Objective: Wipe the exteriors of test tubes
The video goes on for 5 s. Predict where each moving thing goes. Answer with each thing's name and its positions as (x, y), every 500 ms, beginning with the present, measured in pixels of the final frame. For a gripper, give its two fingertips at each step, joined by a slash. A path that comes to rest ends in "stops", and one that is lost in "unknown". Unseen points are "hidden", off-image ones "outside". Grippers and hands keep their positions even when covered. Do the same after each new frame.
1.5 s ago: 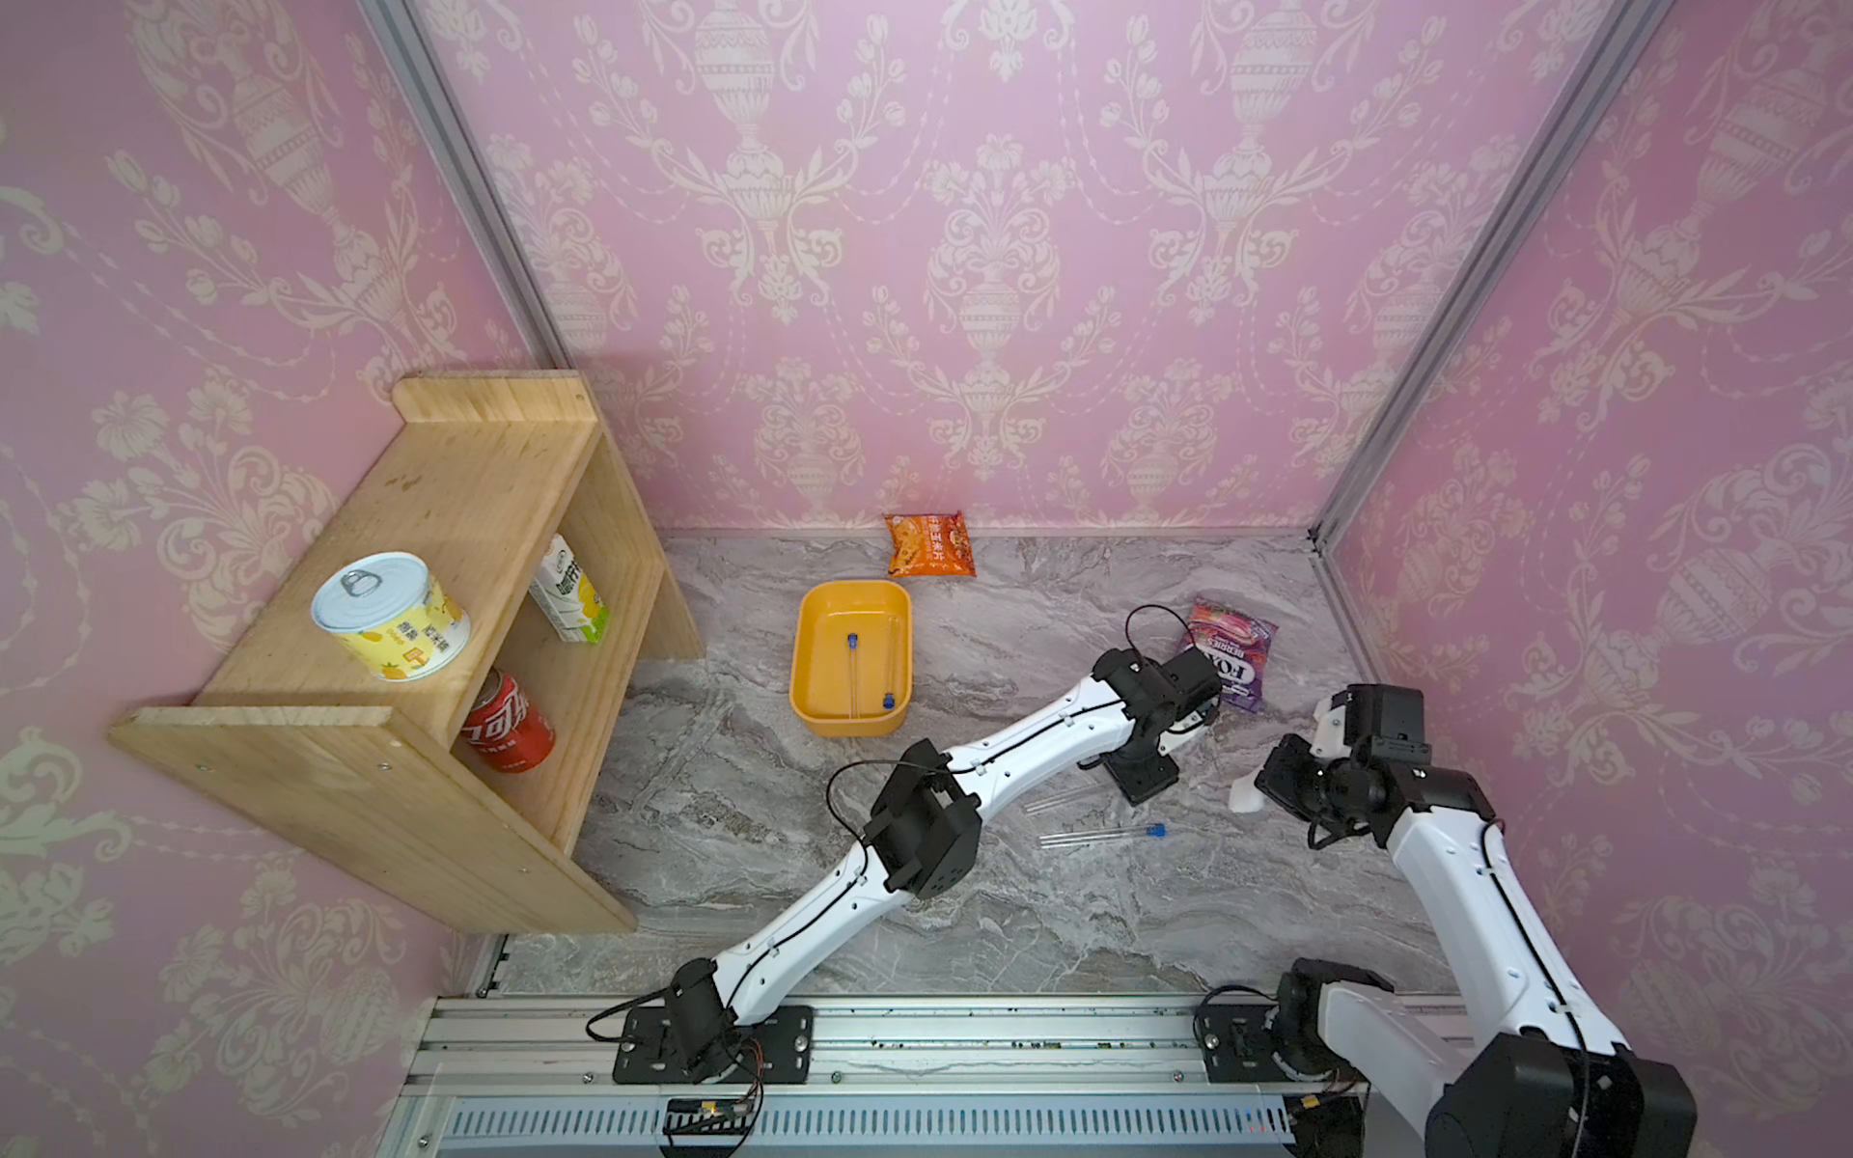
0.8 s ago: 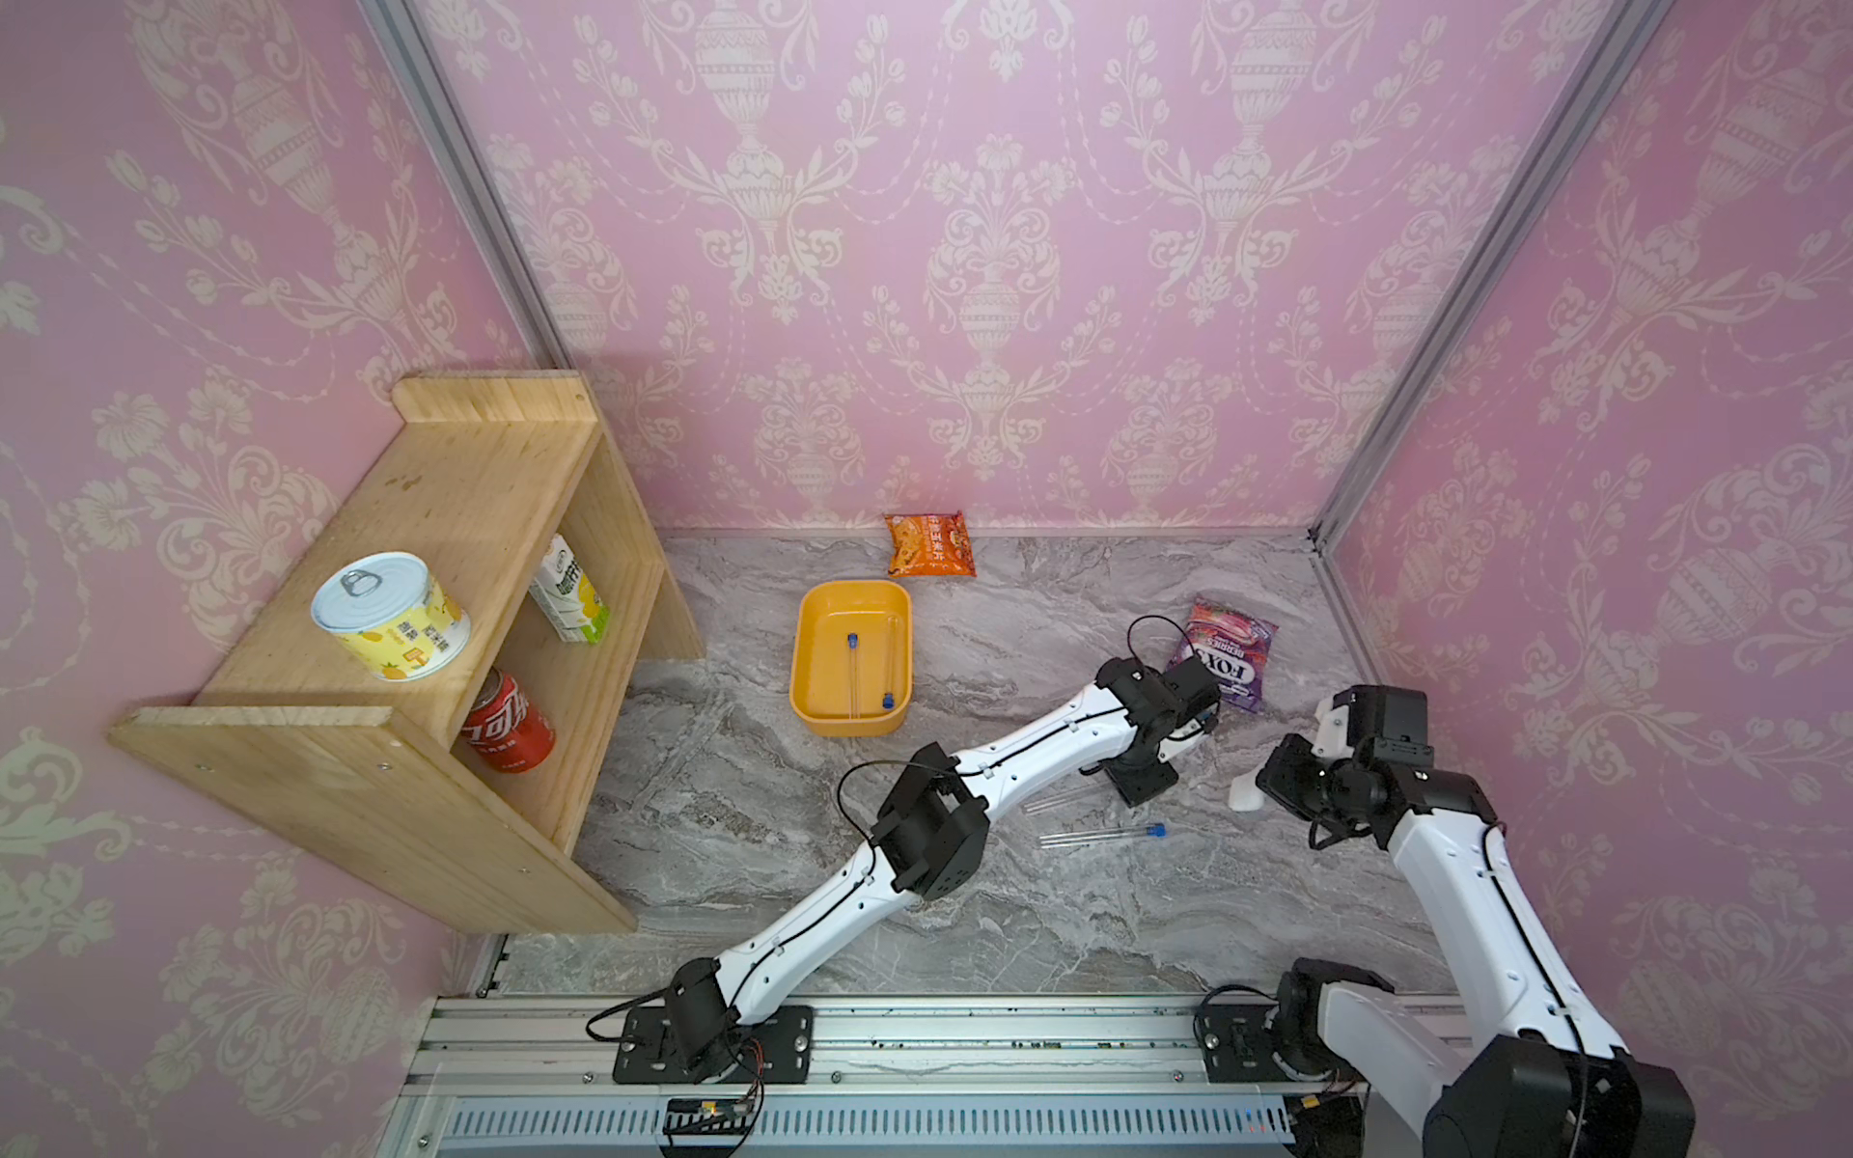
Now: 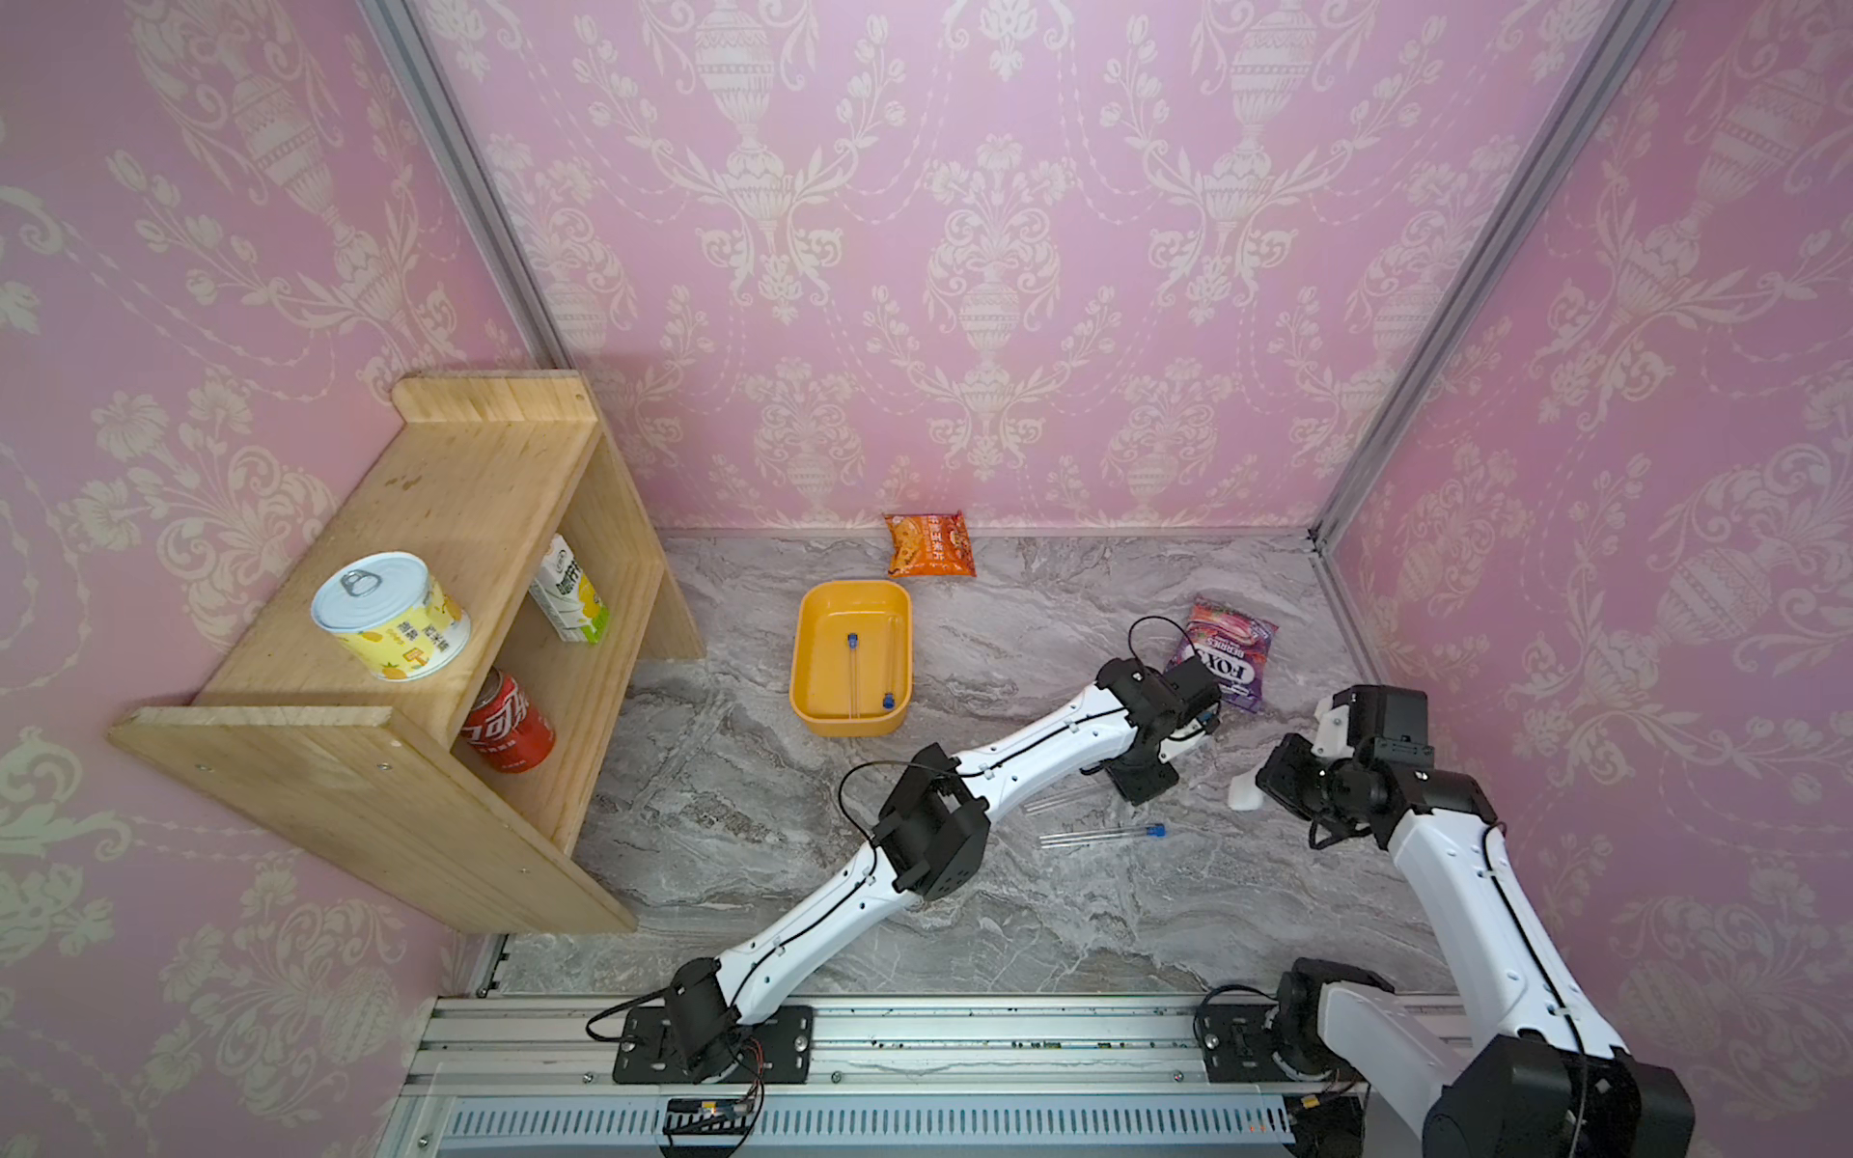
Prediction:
clear test tube with blue cap: (1086, 813) (1086, 813) (1086, 813) (1083, 811) (1068, 776) (1060, 747) (1067, 747) stops
white wipe: (1248, 793) (1247, 793) (1245, 793) (1242, 792) (1210, 784) (1162, 775) (1115, 765) (1110, 734) (1105, 725) (1088, 751) (1096, 757)
robot's left gripper: (1123, 773)/(1135, 791) (1125, 776)/(1133, 789) (1125, 777)/(1133, 788) (1125, 777)/(1132, 787) (1118, 737)/(1126, 746) (1092, 705)/(1101, 712) (1107, 697)/(1117, 703) (1112, 695)/(1122, 700) stops
robot's right gripper: (1260, 774)/(1262, 776) (1259, 776)/(1261, 777) (1259, 776)/(1261, 778) (1258, 776)/(1260, 778) (1229, 769)/(1231, 770) (1156, 769)/(1157, 770) (1122, 759)/(1123, 761) (1124, 703)/(1125, 704) (1120, 705)/(1121, 706) (1099, 734)/(1100, 735) (1093, 760)/(1094, 761)

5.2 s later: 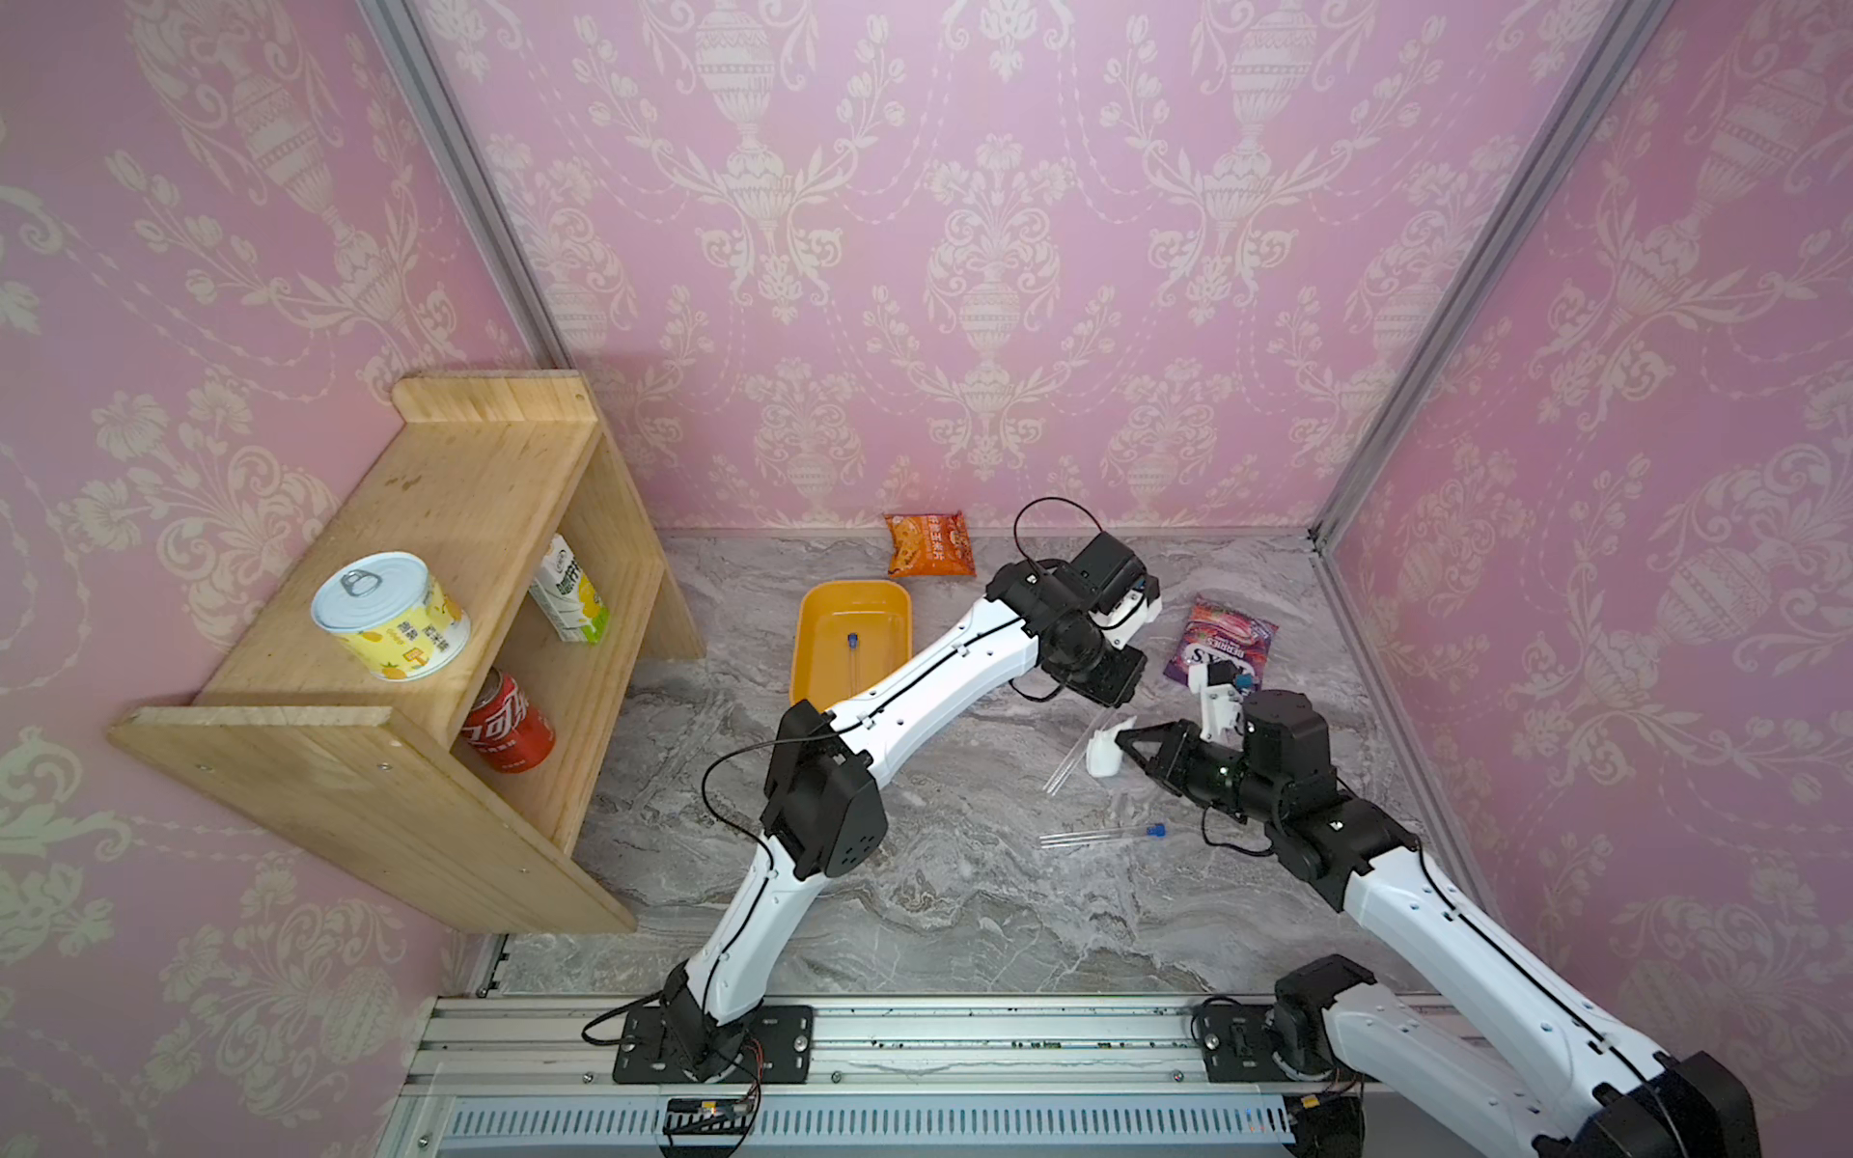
white wipe: (1106, 750) (1106, 755) (1121, 732) (1100, 757) (1109, 756) (1106, 756) (1109, 776) (1109, 767) (1118, 750) (1141, 721) (1109, 768)
robot's right gripper: (1118, 737)/(1119, 738) (1116, 747)/(1117, 747) (1134, 721)/(1136, 722) (1108, 738)/(1109, 739) (1126, 743)/(1128, 744) (1121, 743)/(1123, 743) (1125, 761)/(1127, 762) (1148, 719)/(1150, 720) (1125, 749)/(1127, 750) (1152, 704)/(1153, 705) (1120, 754)/(1122, 755)

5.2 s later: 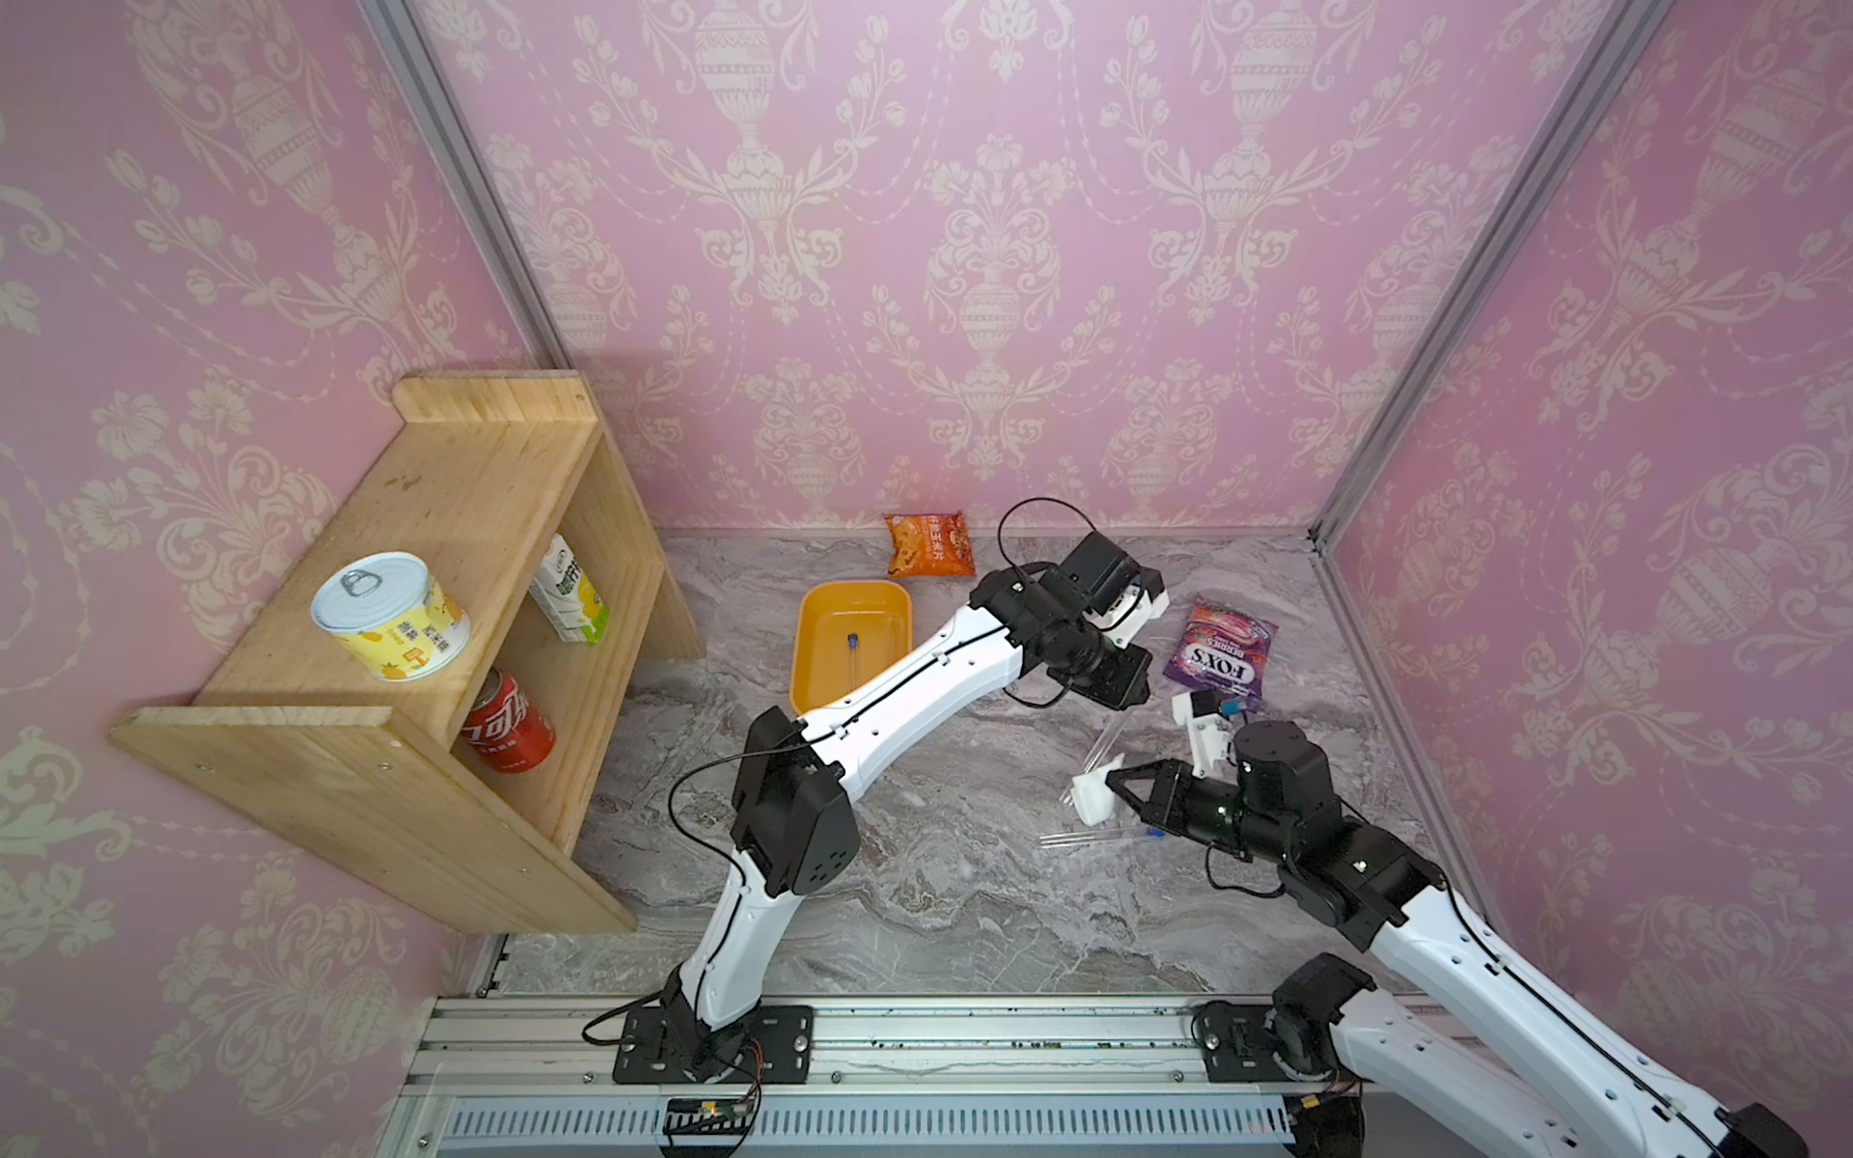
white wipe: (1094, 793) (1121, 747) (1135, 727) (1139, 724) (1143, 721) (1147, 718) (1114, 761) (1110, 774) (1109, 773) (1122, 752) (1146, 726)
robot's right gripper: (1109, 777)/(1110, 778) (1135, 734)/(1137, 735) (1149, 710)/(1151, 711) (1117, 759)/(1119, 760) (1143, 735)/(1145, 736) (1159, 701)/(1160, 701) (1113, 762)/(1114, 763) (1120, 781)/(1121, 781) (1122, 754)/(1123, 754) (1142, 744)/(1143, 745) (1164, 703)/(1165, 705)

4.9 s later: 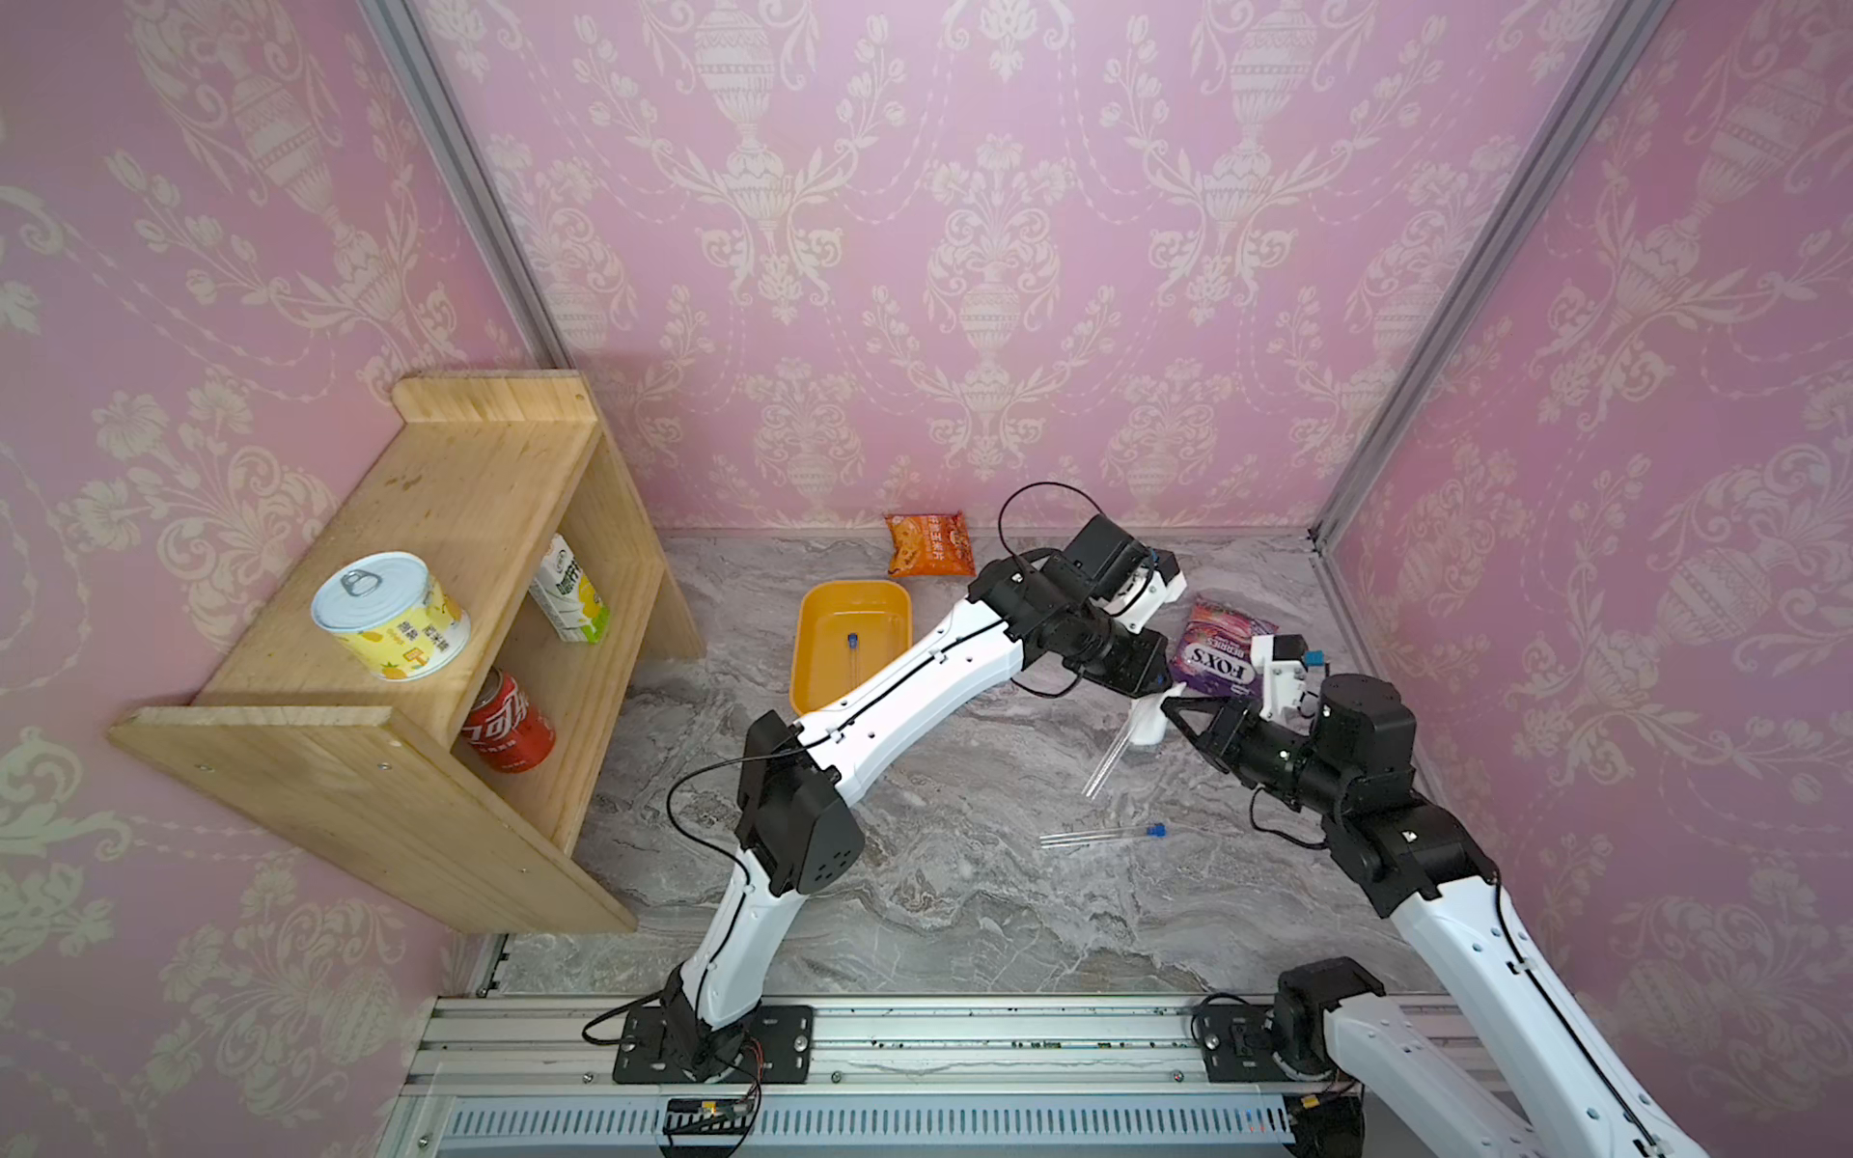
white wipe: (1149, 721) (1131, 746) (1120, 771) (1121, 778) (1154, 741) (1168, 720) (1137, 760) (1129, 768) (1162, 723) (1175, 713) (1181, 715)
robot's right gripper: (1163, 703)/(1165, 705) (1153, 724)/(1154, 725) (1129, 754)/(1130, 755) (1128, 765)/(1128, 766) (1163, 723)/(1165, 724) (1184, 701)/(1186, 702) (1148, 742)/(1149, 743) (1137, 762)/(1138, 763) (1175, 702)/(1176, 703) (1204, 689)/(1205, 690) (1197, 699)/(1198, 700)

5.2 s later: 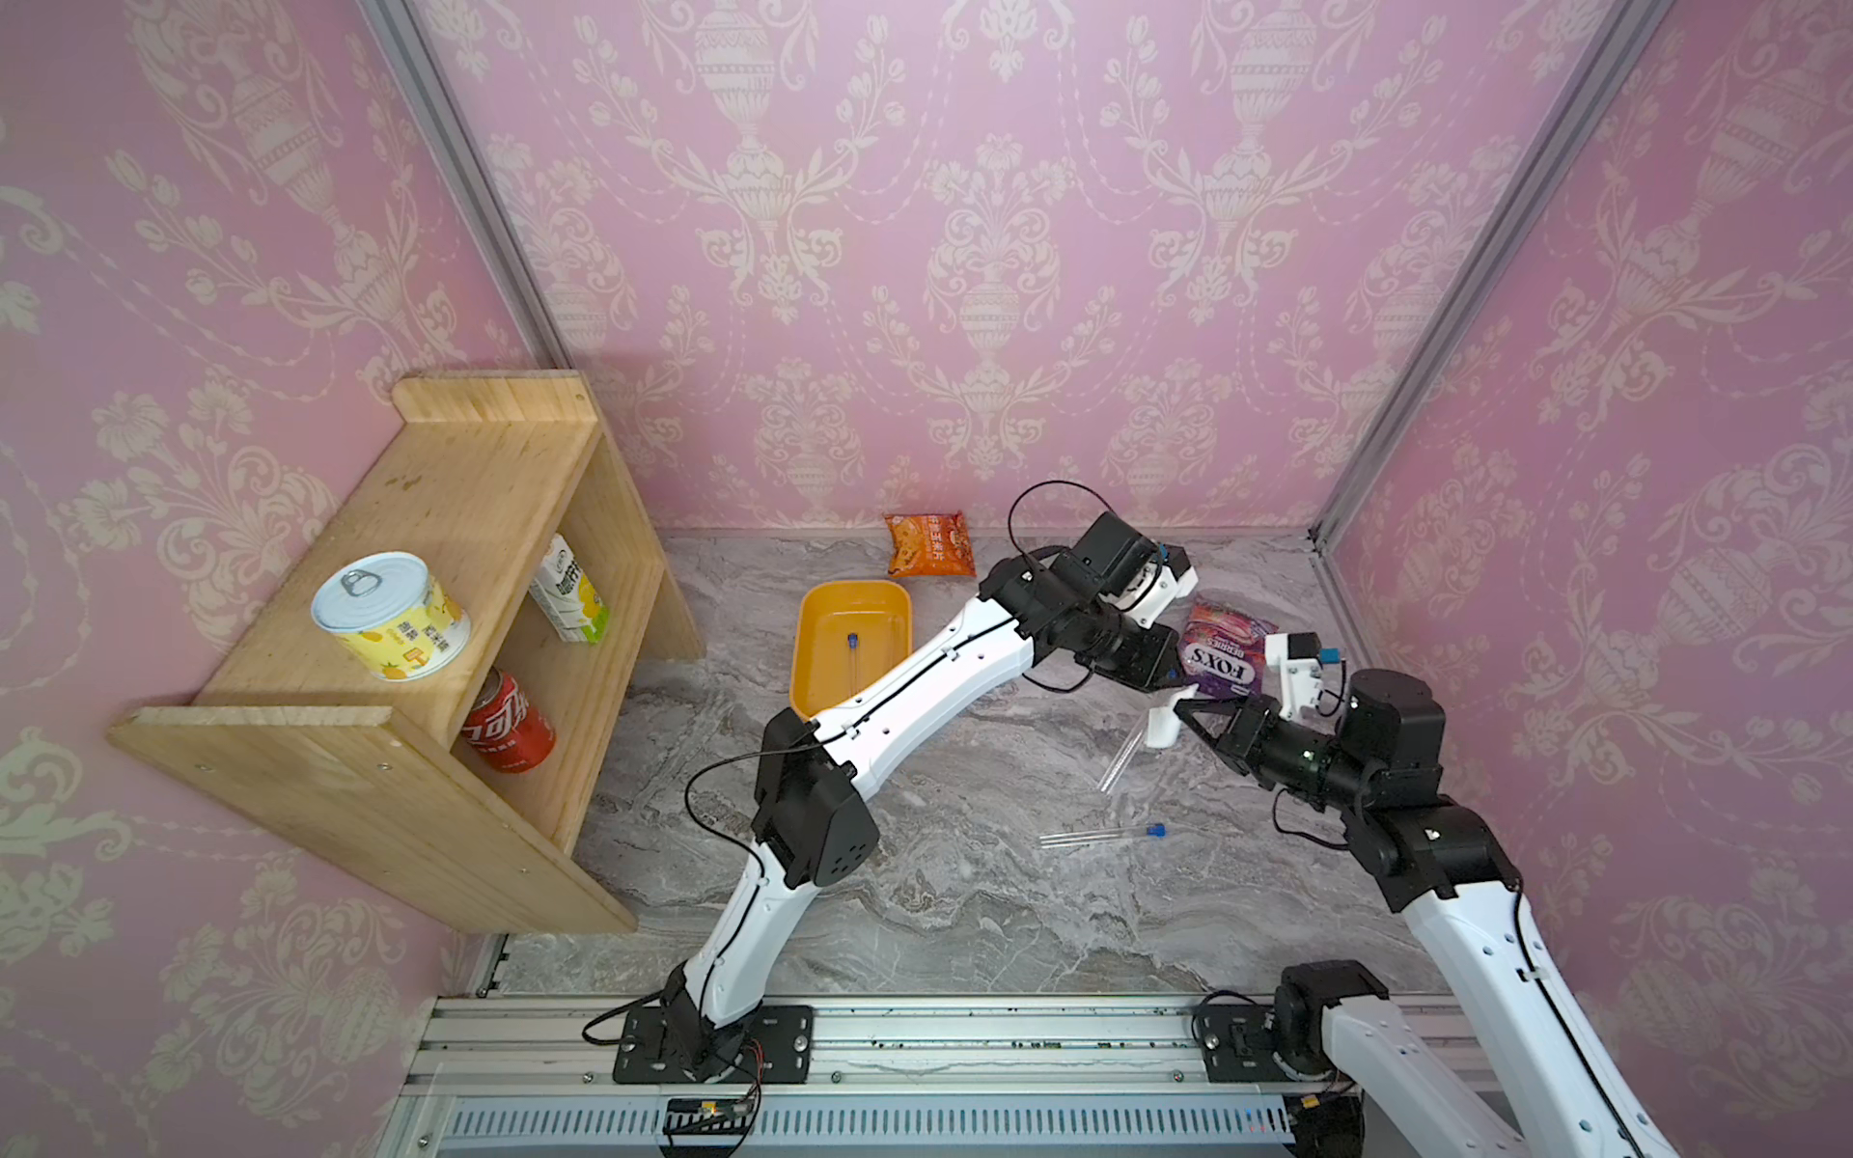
clear test tube with blue cap: (1129, 741) (1135, 733) (1141, 724) (1120, 716) (996, 690) (868, 656) (835, 656) (825, 661) stops
white wipe: (1167, 721) (1148, 753) (1128, 786) (1158, 794) (1179, 765) stops
robot's left gripper: (1171, 676)/(1182, 680) (1169, 675)/(1181, 679) (1177, 656)/(1189, 660) (1170, 659)/(1181, 662) (1026, 635)/(1037, 635) (882, 602)/(892, 600) (838, 593)/(848, 592) (830, 613)/(840, 613) (831, 621)/(841, 620) stops
robot's right gripper: (1177, 706)/(1178, 707) (1140, 743)/(1141, 744) (1129, 772)/(1131, 772) (1173, 771)/(1175, 772) stops

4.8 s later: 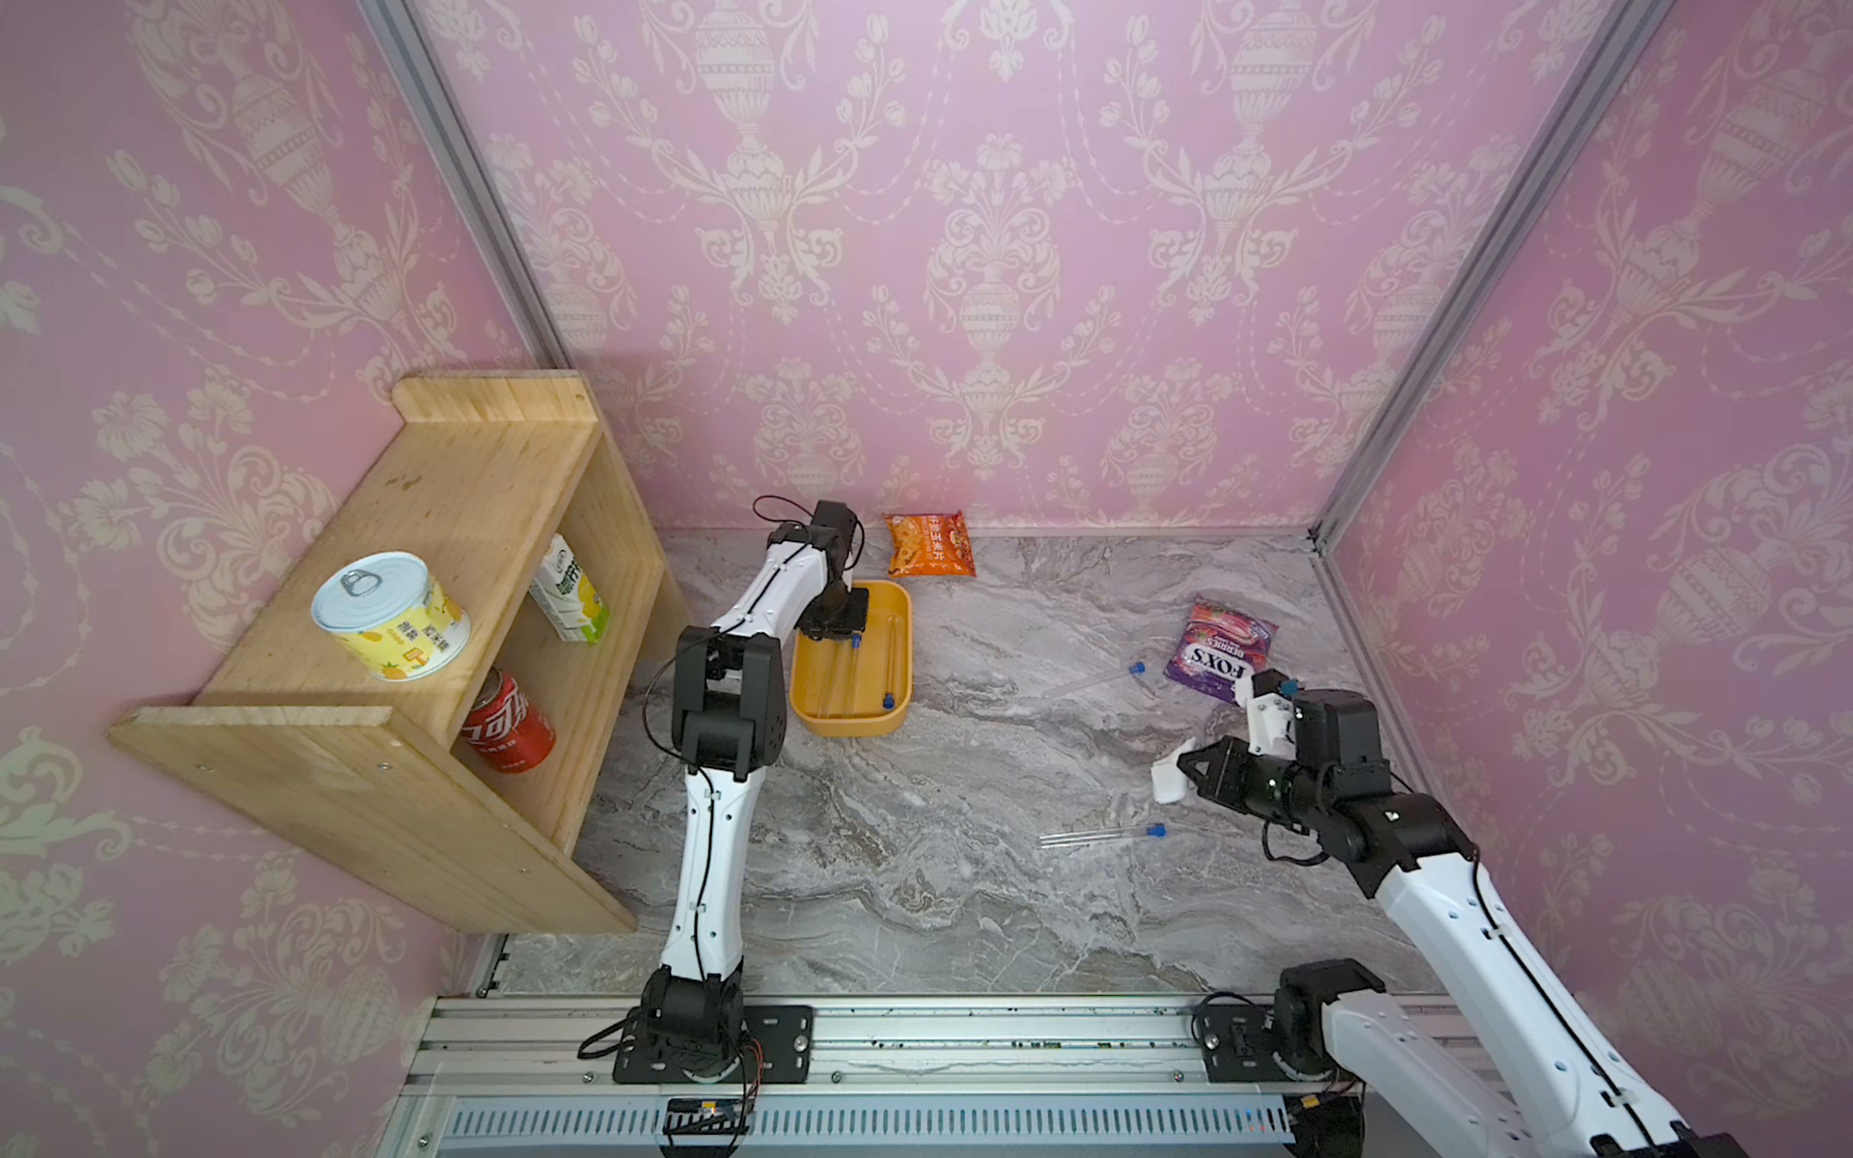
white wipe: (1170, 776) (1170, 776) (1183, 794) (1202, 798) (1225, 790) (1250, 767) (1262, 769) (1267, 771) (1276, 774) (1284, 776) (1291, 779)
robot's left gripper: (834, 635)/(845, 636) (832, 631)/(848, 632) (835, 602)/(874, 604) (916, 621)/(985, 640) (1009, 688)/(1072, 728) (1092, 784)/(1138, 838) (1155, 802)/(1178, 841) (1153, 807)/(1168, 837) stops
robot's right gripper: (1180, 760)/(1182, 761) (1181, 761)/(1183, 762) (1189, 775)/(1191, 775) (1206, 802)/(1208, 803) (1234, 775)/(1236, 776) (1262, 745)/(1265, 746) (1275, 746)/(1278, 747) (1275, 754)/(1278, 756) (1277, 754)/(1280, 756) (1287, 754)/(1290, 755) (1306, 753)/(1309, 754)

